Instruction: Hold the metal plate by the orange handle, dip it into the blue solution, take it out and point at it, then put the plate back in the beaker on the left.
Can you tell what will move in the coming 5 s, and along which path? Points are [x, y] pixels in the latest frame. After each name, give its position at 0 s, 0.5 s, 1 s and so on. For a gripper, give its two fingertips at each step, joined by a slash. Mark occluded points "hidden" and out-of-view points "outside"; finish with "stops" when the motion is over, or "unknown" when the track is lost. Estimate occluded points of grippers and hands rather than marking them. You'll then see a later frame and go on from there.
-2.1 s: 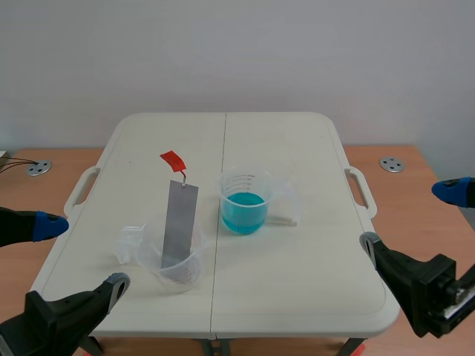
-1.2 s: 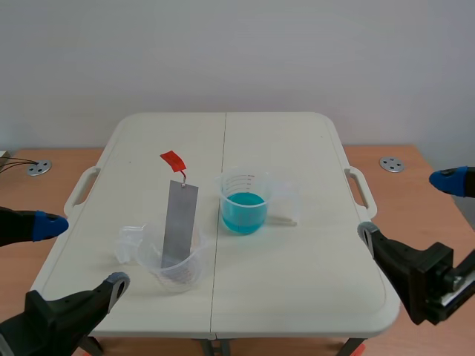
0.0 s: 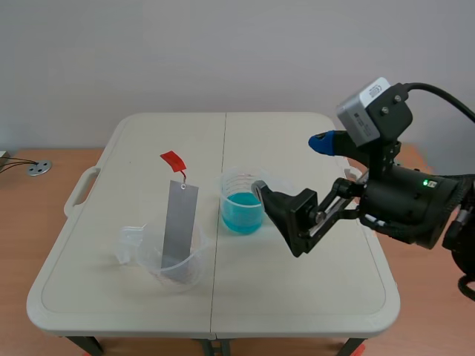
metal plate with orange handle: [179, 222] [179, 222] [179, 222] [179, 222] [178, 223] [176, 225] [174, 225] [168, 225] [158, 225] [143, 214] [144, 184]
robot's right gripper: [265, 183]/[318, 145] [209, 175]/[259, 138] [169, 175]/[217, 141] [146, 185]/[194, 151] [148, 184]/[180, 160] [153, 179]/[168, 169] [155, 170]/[161, 166] [152, 169]/[153, 169] [136, 169]/[137, 169] [107, 156]/[108, 156] [107, 106]/[108, 106]

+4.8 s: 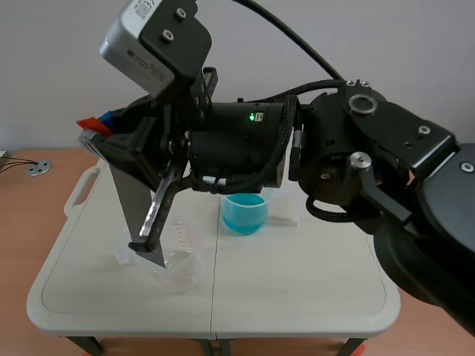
metal plate with orange handle: [136, 200] [157, 161] [210, 116] [236, 105] [258, 98] [261, 101] [254, 106] [252, 106] [252, 107] [252, 108] [255, 115]
robot's left gripper: outside outside outside [22, 231]/[22, 231] [81, 204]/[81, 204] [156, 176]/[156, 176] [191, 175]/[191, 175] [204, 162]/[204, 162] [204, 162]/[204, 162] [91, 150]/[91, 150] outside
robot's right gripper: [95, 131]/[96, 131] [124, 81]/[124, 81] [186, 38]/[187, 37] [219, 20]/[219, 19] [245, 10]/[245, 9] [237, 44]/[237, 44] [236, 38]/[236, 38] [236, 38]/[236, 38] [236, 38]/[236, 38] [236, 38]/[236, 38] [242, 47]/[242, 46]

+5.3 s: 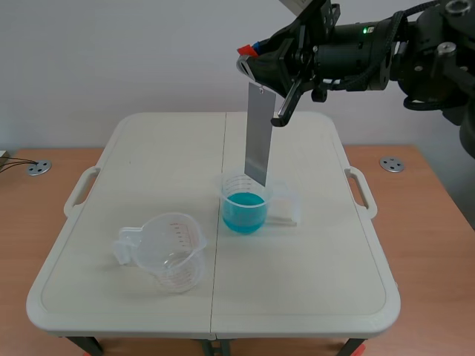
metal plate with orange handle: [259, 125] [255, 138] [251, 159] [248, 175] [248, 179] [249, 181] [250, 182] [250, 182] [250, 182] [252, 172] [254, 148]
robot's right gripper: [246, 60]/[246, 59] [243, 77]/[243, 77] [240, 104]/[241, 103] [228, 131]/[229, 130] [236, 139]/[236, 139] [236, 139]/[236, 139] [236, 139]/[236, 139] [236, 138]/[236, 138] [235, 136]/[235, 136] [241, 122]/[241, 122] [241, 92]/[241, 92]

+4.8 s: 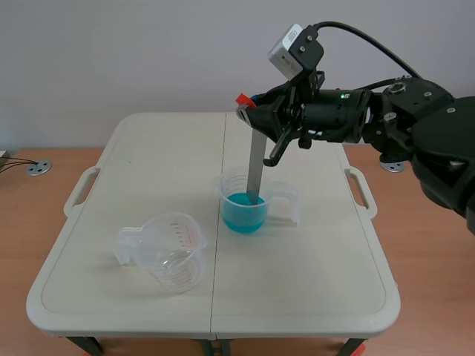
metal plate with orange handle: [257, 158] [252, 135] [254, 117] [258, 113] [256, 113] [253, 114] [253, 114] [253, 115] [253, 113] [252, 108] [241, 111]
robot's left gripper: outside outside outside [2, 210]/[2, 210] [133, 182]/[133, 182] [186, 162]/[186, 162] [196, 169]/[196, 169] [205, 169]/[205, 169] [185, 158]/[185, 158] outside outside
robot's right gripper: [245, 107]/[245, 107] [242, 74]/[242, 74] [242, 48]/[242, 47] [245, 47]/[246, 47] [240, 59]/[240, 59] [238, 46]/[238, 46] [238, 46]/[238, 46] [238, 46]/[238, 46] [238, 47]/[238, 46] [237, 44]/[237, 43] [223, 27]/[223, 27]

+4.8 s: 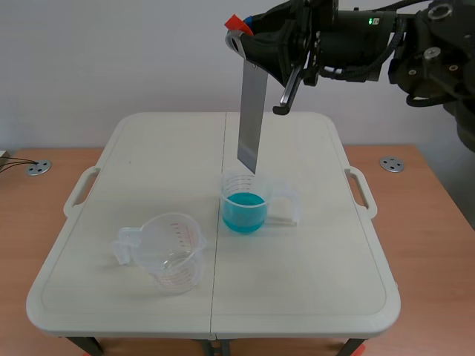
metal plate with orange handle: [252, 105] [226, 120] [200, 135] [172, 150] [145, 159] [137, 161] [142, 174] [150, 192] [151, 221] [152, 244] [157, 248]
robot's right gripper: [235, 32]/[236, 32] [211, 37]/[211, 37] [167, 42]/[167, 41] [128, 86]/[128, 85] [94, 86]/[95, 85] [85, 85]/[85, 84] [91, 106]/[92, 105] [110, 131]/[110, 131] [109, 181]/[109, 180] [114, 214]/[114, 213] [117, 214]/[118, 212]

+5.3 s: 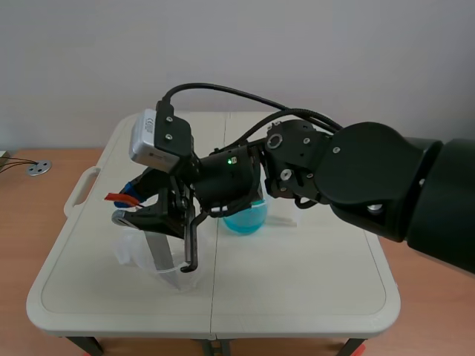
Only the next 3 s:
metal plate with orange handle: [158, 246] [183, 224] stops
robot's left gripper: outside outside outside outside outside/[3, 236] [15, 183]/[90, 221] [40, 199]/[113, 239]
robot's right gripper: [120, 210]/[123, 196] [142, 191]/[156, 145] [146, 142]/[178, 95] [232, 147]/[270, 102] [291, 188]/[335, 147] [316, 220]/[370, 179] [312, 233]/[369, 192]

